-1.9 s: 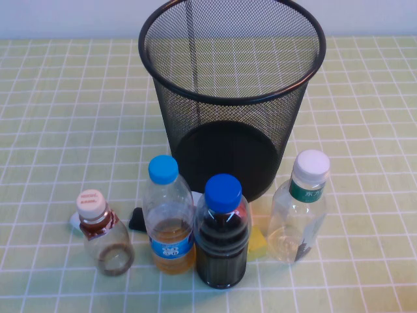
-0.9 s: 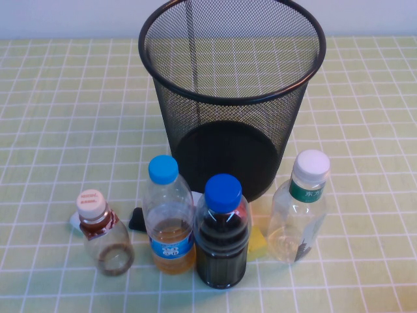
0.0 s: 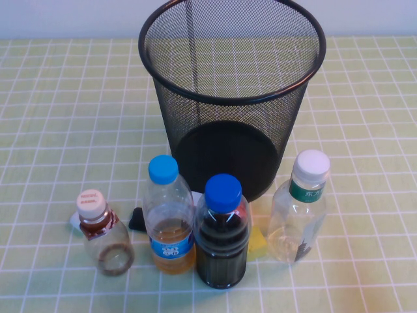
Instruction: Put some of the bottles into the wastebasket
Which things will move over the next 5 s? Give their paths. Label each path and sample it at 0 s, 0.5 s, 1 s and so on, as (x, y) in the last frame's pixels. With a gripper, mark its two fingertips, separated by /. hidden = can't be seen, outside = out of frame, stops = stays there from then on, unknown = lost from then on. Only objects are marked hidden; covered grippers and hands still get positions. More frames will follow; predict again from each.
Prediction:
clear bottle with white cap and green label: (299, 209) (299, 209) (299, 209) (299, 209) (299, 209) (299, 209) (300, 211) (302, 209) (342, 230) (334, 186) (278, 89)
right gripper: outside outside outside (403, 211)/(416, 198) (356, 212)/(391, 185) (298, 181)/(339, 153) (284, 169)/(324, 145) (283, 164)/(317, 146) (312, 173)/(345, 157) outside outside

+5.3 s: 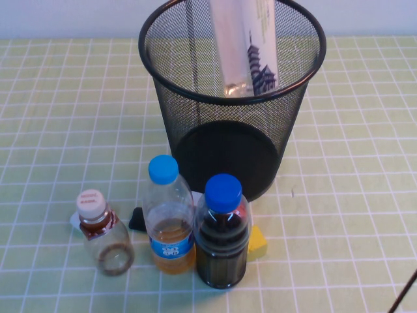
clear bottle with white cap and green label: (244, 31) (219, 95) (220, 121) (225, 134) stops

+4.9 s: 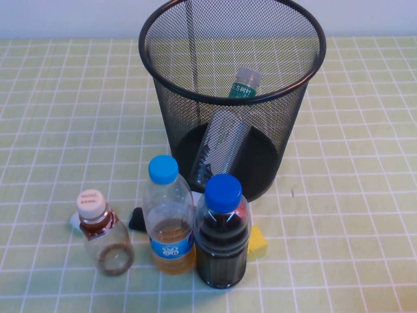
small Nescafe bottle with brown label: (106, 233) (106, 233) (106, 233) (106, 233) (106, 233) (106, 233) (106, 233) (106, 233) (105, 232) (80, 210) (40, 175)
left gripper: outside outside outside outside (68, 236)/(85, 248) (53, 198)/(95, 212) (62, 176)/(112, 192) (71, 171)/(121, 186) (71, 174)/(119, 187) (54, 151)/(94, 160) (24, 108)/(54, 115)

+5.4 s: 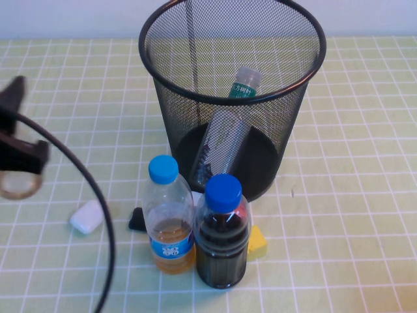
clear bottle with white cap and green label: (225, 134) (225, 134) (225, 134) (225, 134) (225, 134) (225, 134) (225, 134) (230, 135) (236, 136) (240, 137) (240, 137)
small Nescafe bottle with brown label: (8, 147) (64, 214) (105, 269) (81, 234) (73, 57) (164, 14) (201, 56) (211, 89) (214, 119) (216, 144) (216, 144)
left gripper: (0, 73)/(22, 78) (59, 147)/(87, 155) (106, 205)/(139, 218) (92, 163)/(127, 178) (55, 0)/(93, 0) outside (207, 11)/(238, 19) outside outside outside outside

